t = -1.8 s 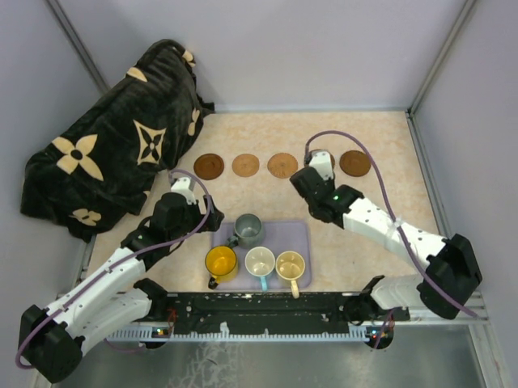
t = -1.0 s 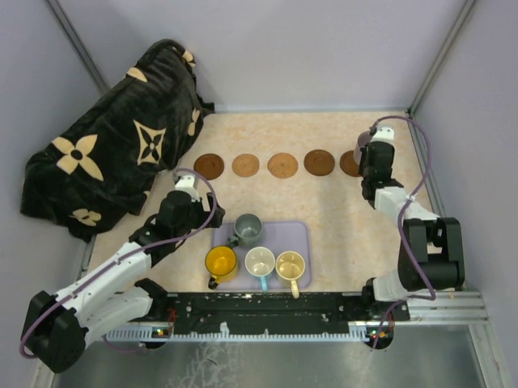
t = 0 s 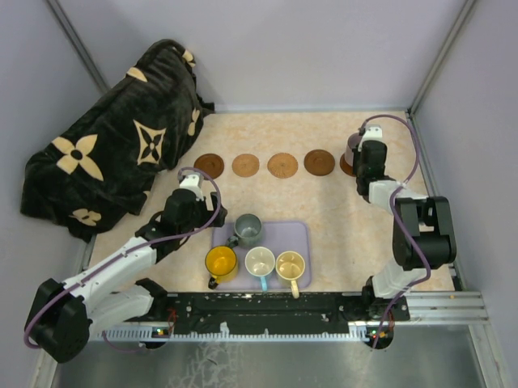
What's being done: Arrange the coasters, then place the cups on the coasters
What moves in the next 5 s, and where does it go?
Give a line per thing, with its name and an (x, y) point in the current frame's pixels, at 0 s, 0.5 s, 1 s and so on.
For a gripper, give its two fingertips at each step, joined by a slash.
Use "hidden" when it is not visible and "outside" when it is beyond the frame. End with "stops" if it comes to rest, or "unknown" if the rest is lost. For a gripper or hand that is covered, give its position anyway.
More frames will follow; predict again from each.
robot's right gripper: (360, 161)/(364, 161) (359, 164)/(363, 164) (360, 164)/(364, 164) (359, 165)/(364, 165) (357, 163)/(366, 164) (363, 167)/(379, 171) (339, 189)/(358, 194) (323, 229)/(341, 231) (299, 256)/(314, 253) (296, 257)/(305, 254) (300, 256)/(302, 256)

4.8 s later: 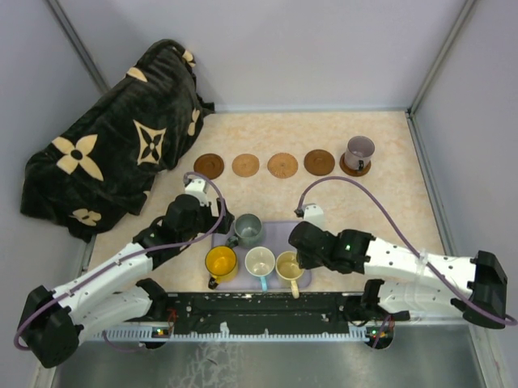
cream mug: (291, 268) (288, 262) (292, 250) (293, 244) (294, 238) (294, 237) (294, 236) (294, 235) (296, 233) (295, 227) hidden
robot's right gripper: (298, 258)/(303, 256) (302, 251)/(303, 250) (305, 237)/(307, 237) (298, 222)/(307, 219) (295, 218)/(313, 213) (295, 244)/(309, 240) (294, 253)/(307, 249) (297, 254)/(306, 252) (299, 252)/(302, 251) (300, 247)/(304, 246) (303, 219)/(307, 218)

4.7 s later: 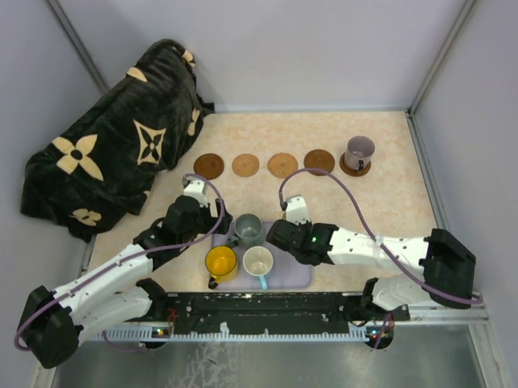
cream mug: (295, 225) hidden hidden hidden hidden hidden hidden hidden hidden hidden (321, 152)
robot's left gripper: (207, 214)/(231, 217) (207, 213)/(231, 216) (207, 211)/(232, 214) (207, 206)/(232, 209) (204, 205)/(230, 206) (203, 205)/(229, 205) (203, 205)/(229, 205) (203, 205)/(229, 205) (203, 204)/(229, 205) (201, 203)/(227, 203) (204, 211)/(230, 213)
robot's right gripper: (300, 239)/(304, 238) (312, 202)/(316, 201) (324, 169)/(328, 169) (322, 161)/(326, 161) (320, 161)/(323, 161) (320, 162)/(323, 161) (321, 165)/(324, 165) (320, 165)/(325, 165) (318, 163)/(327, 163) (322, 158)/(337, 159) (304, 190)/(322, 189)

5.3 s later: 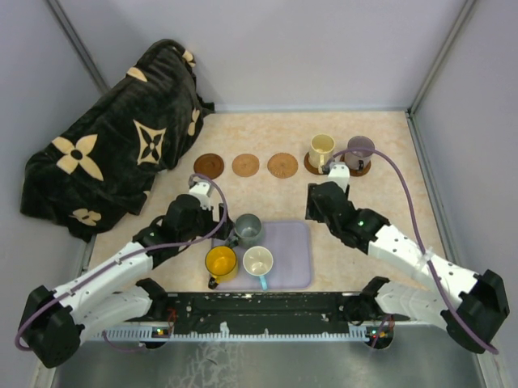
grey-green mug: (248, 231) (248, 231) (248, 231) (248, 231) (248, 229) (249, 225) (265, 182) (285, 151) (285, 155) stops
robot's left gripper: (210, 219)/(233, 224) (217, 227)/(235, 233) (223, 233)/(236, 238) (227, 240)/(236, 243) (235, 241)/(239, 243) (237, 237)/(240, 238) (252, 189)/(256, 190) (279, 162)/(282, 162) (279, 165)/(282, 165) (279, 172)/(283, 172) (278, 169)/(281, 169)
robot's right gripper: (310, 204)/(328, 204) (312, 206)/(330, 206) (312, 206)/(331, 206) (312, 206)/(331, 206) (313, 205)/(332, 206) (313, 207)/(332, 207) (315, 209)/(334, 210) (323, 206)/(343, 207) (329, 206)/(350, 207) stops

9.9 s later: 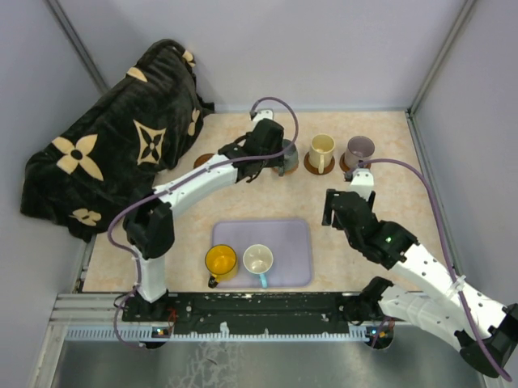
yellow mug with black handle: (221, 264) (221, 264) (221, 264) (221, 264) (221, 264) (221, 264) (221, 263) (220, 260) (225, 256) (244, 239) (248, 217)
white mug with blue handle: (258, 261) (258, 261) (258, 261) (258, 261) (258, 261) (258, 261) (258, 261) (259, 261) (268, 257) (292, 239) (302, 227)
robot's left gripper: (265, 157)/(281, 156) (235, 192)/(255, 193) (221, 251)/(243, 253) (211, 274)/(233, 276) (204, 277)/(226, 279) (205, 279)/(225, 282) (205, 278)/(222, 280) (219, 277)/(223, 278) (220, 270)/(224, 270) (248, 254)/(252, 255) (231, 218)/(235, 219)
robot's right gripper: (328, 208)/(351, 208) (314, 216)/(336, 215) (283, 250)/(304, 242) (260, 272)/(282, 261) (257, 282)/(278, 271) (256, 282)/(272, 275) (257, 282)/(270, 276) (261, 280)/(268, 277) (276, 276)/(279, 275) (294, 259)/(298, 258) (304, 236)/(307, 236)

